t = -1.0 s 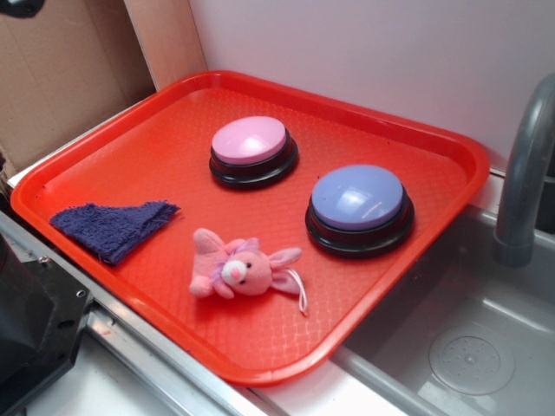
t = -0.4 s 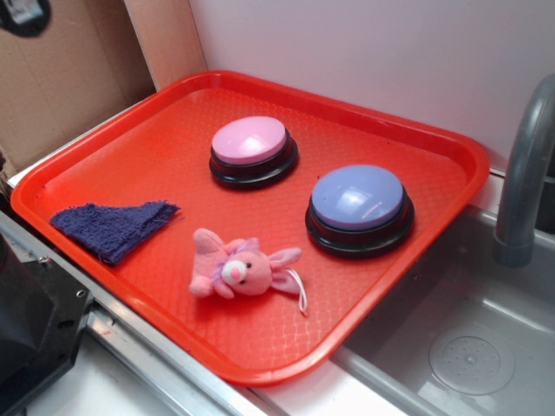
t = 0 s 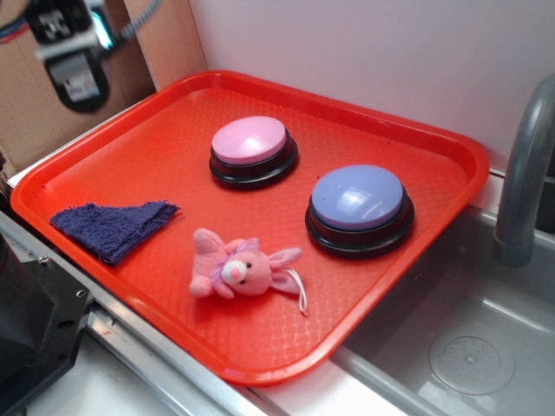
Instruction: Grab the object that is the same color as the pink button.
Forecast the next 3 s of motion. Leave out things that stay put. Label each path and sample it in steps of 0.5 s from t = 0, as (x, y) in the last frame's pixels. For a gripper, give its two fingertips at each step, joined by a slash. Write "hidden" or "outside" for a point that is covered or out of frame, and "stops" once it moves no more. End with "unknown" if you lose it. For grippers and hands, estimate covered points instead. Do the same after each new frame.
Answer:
pink plush bunny: (240, 268) (240, 268) (240, 268) (245, 253) (246, 249) (198, 173) (149, 96)
robot's right gripper: (114, 68)/(111, 102) (202, 165)/(175, 219) (220, 226)/(205, 290) (231, 251)/(225, 312) (238, 259)/(237, 301) (210, 223)/(214, 250) (141, 107)/(158, 118)

